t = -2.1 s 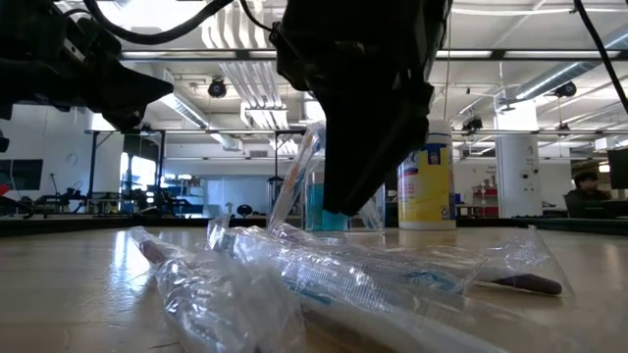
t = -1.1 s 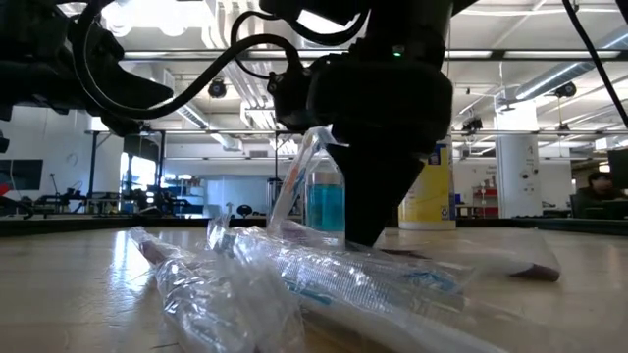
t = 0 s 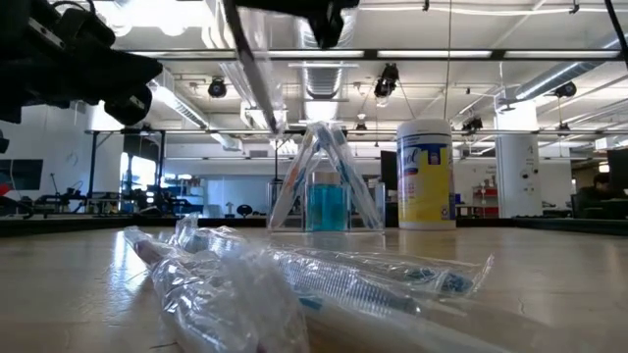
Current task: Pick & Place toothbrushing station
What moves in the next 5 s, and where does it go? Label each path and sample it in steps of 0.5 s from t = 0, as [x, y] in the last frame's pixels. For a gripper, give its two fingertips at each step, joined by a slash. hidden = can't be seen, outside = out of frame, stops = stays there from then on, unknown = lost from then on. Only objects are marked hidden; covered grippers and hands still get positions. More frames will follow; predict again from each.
wrapped purple toothbrush: [240, 43] [199, 53] [186, 56] [173, 58] [166, 62] [159, 67] [176, 56] [194, 46] [211, 35] [238, 80] [264, 126]
robot's left gripper: [161, 82]/[158, 79] [170, 70]/[148, 54] [176, 81]/[154, 65] [177, 78]/[153, 61] [182, 78]/[160, 62] [177, 75]/[168, 69] [173, 72]/[171, 70] [168, 81]/[165, 79] [222, 35]/[219, 33] [295, 96]/[294, 96] [306, 162]/[306, 161]
robot's right gripper: outside [200, 22]/[200, 23] [162, 13]/[162, 13] [172, 37]/[172, 38] [166, 42]/[166, 43] [166, 45]/[166, 45] [171, 48]/[174, 51] outside [399, 31]/[399, 32] [424, 51]/[424, 51] [424, 53]/[424, 53]

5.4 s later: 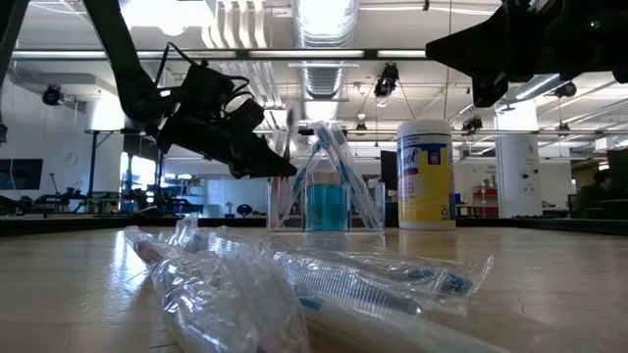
wrapped purple toothbrush: [286, 162] [281, 171] [275, 175] stops
wrapped blue toothbrush: [345, 261] [345, 261] [345, 261] [345, 261] [345, 261] [345, 261] [345, 261] [345, 261] [351, 261] [366, 258] [375, 255]
wrapped blue and white toothbrush: [297, 264] [297, 264] [297, 264] [297, 264] [297, 264] [297, 264] [297, 264] [297, 264] [306, 262] [315, 257] [318, 255]
robot's left gripper: [300, 172]/[301, 171] [298, 165]/[299, 162] [289, 149]/[293, 140] [240, 78]/[241, 68] [174, 65]/[174, 64] [158, 90]/[158, 90] [160, 93]/[159, 92] [163, 105]/[162, 104] [160, 113]/[158, 112] stops
robot's right gripper: [424, 53]/[424, 53] [424, 51]/[424, 52] [424, 51]/[424, 52] [424, 52]/[424, 52] [425, 64]/[425, 64] [398, 66]/[397, 67] [316, 90]/[316, 90] [246, 206]/[257, 211] [254, 247]/[283, 250] [300, 279]/[319, 274] [310, 259]/[323, 254]

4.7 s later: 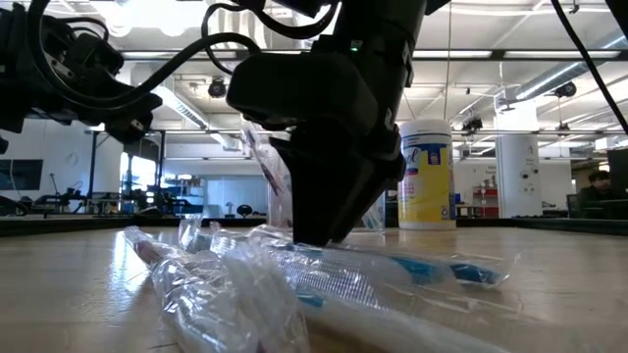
wrapped blue toothbrush: [375, 257] [375, 254] [375, 251] [380, 249] [386, 204] [400, 57] [474, 18] [501, 25] [497, 39] [460, 49] [402, 55]
robot's left gripper: [159, 116]/[158, 115] [158, 117]/[157, 116] [158, 117]/[157, 116] [158, 117]/[157, 116] [157, 119]/[156, 118] [156, 123]/[155, 122] [162, 99]/[161, 98] stops
robot's right gripper: [309, 279]/[324, 273] [303, 236]/[318, 234] [315, 253]/[333, 246] [334, 273]/[343, 268] [331, 210]/[332, 210] [368, 31]/[368, 31] outside [508, 1]/[507, 1] [506, 31]/[506, 32] [459, 13]/[459, 13] [387, 5]/[387, 5]

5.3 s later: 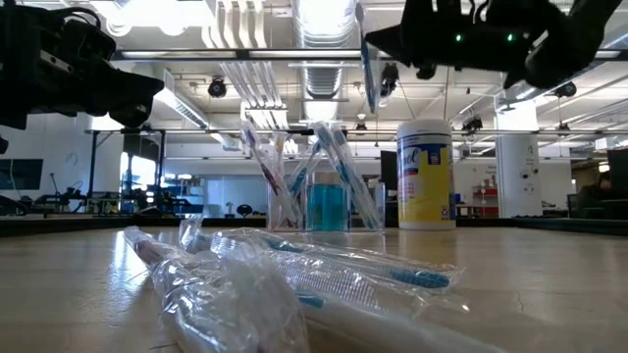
wrapped blue toothbrush: [367, 59] [356, 122] [357, 165] [356, 176] stops
robot's left gripper: [162, 100]/[161, 100] [162, 101]/[161, 100] [162, 102]/[161, 102] [161, 103]/[161, 103] [160, 110]/[159, 110] [161, 104]/[160, 103] [161, 91]/[160, 91] [161, 88]/[161, 87] stops
robot's right gripper: [365, 37]/[366, 37] [354, 103]/[354, 103] [352, 142]/[352, 142] [351, 163]/[351, 163] [350, 151]/[353, 151] [371, 98]/[374, 103] [428, 50]/[428, 51] [474, 62]/[474, 62] [483, 89]/[483, 89] [486, 109]/[486, 110] [488, 117]/[487, 117]

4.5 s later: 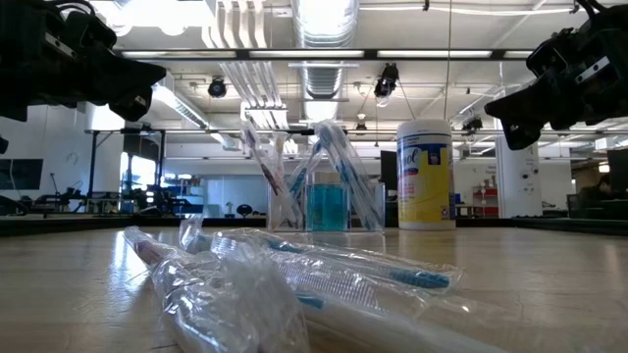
wrapped blue and white toothbrush: [319, 257] [319, 257] [319, 257] [319, 257] [319, 257] [319, 257] [319, 257] [320, 257] [339, 245] [321, 127] [357, 53]
robot's left gripper: [165, 85]/[165, 84] [165, 88]/[164, 88] [164, 91]/[164, 91] [170, 84]/[170, 83] [171, 81]/[170, 81] [169, 96]/[169, 96] [169, 97]/[168, 96] [168, 102]/[168, 101] [168, 104]/[167, 103] [166, 117]/[165, 117] [166, 117]/[165, 116]
robot's right gripper: [486, 109]/[486, 110] [488, 117]/[487, 117] [478, 113]/[478, 113] [427, 90]/[427, 90] [354, 124]/[354, 124] [267, 154]/[277, 163] [256, 213]/[283, 223] [261, 265]/[287, 267] [283, 259]/[286, 259] [263, 114]/[264, 115] outside

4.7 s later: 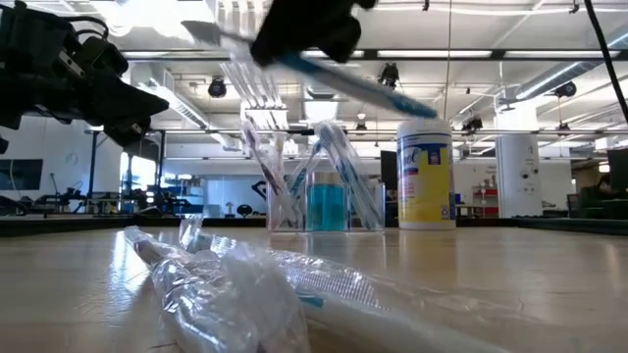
wrapped blue and white toothbrush: [310, 70] [388, 43] [465, 16] [486, 35] [507, 55] [520, 67] [511, 59] [488, 40] [465, 21] [398, 10] [276, 15]
robot's left gripper: [166, 117]/[165, 117] [165, 116]/[165, 116] [164, 115]/[163, 115] [163, 113]/[162, 112] [162, 112]/[162, 112] [163, 111]/[162, 110] [163, 110]/[162, 110] [165, 98]/[165, 97] [166, 89]/[166, 88] [169, 40]/[159, 29] [182, 27]/[162, 8]
robot's right gripper: [258, 58]/[258, 61] outside outside [490, 29]/[488, 31] [508, 33]/[506, 34] [508, 40]/[506, 42] [508, 41]/[505, 43] [500, 47]/[498, 49] [487, 28]/[486, 30] outside outside

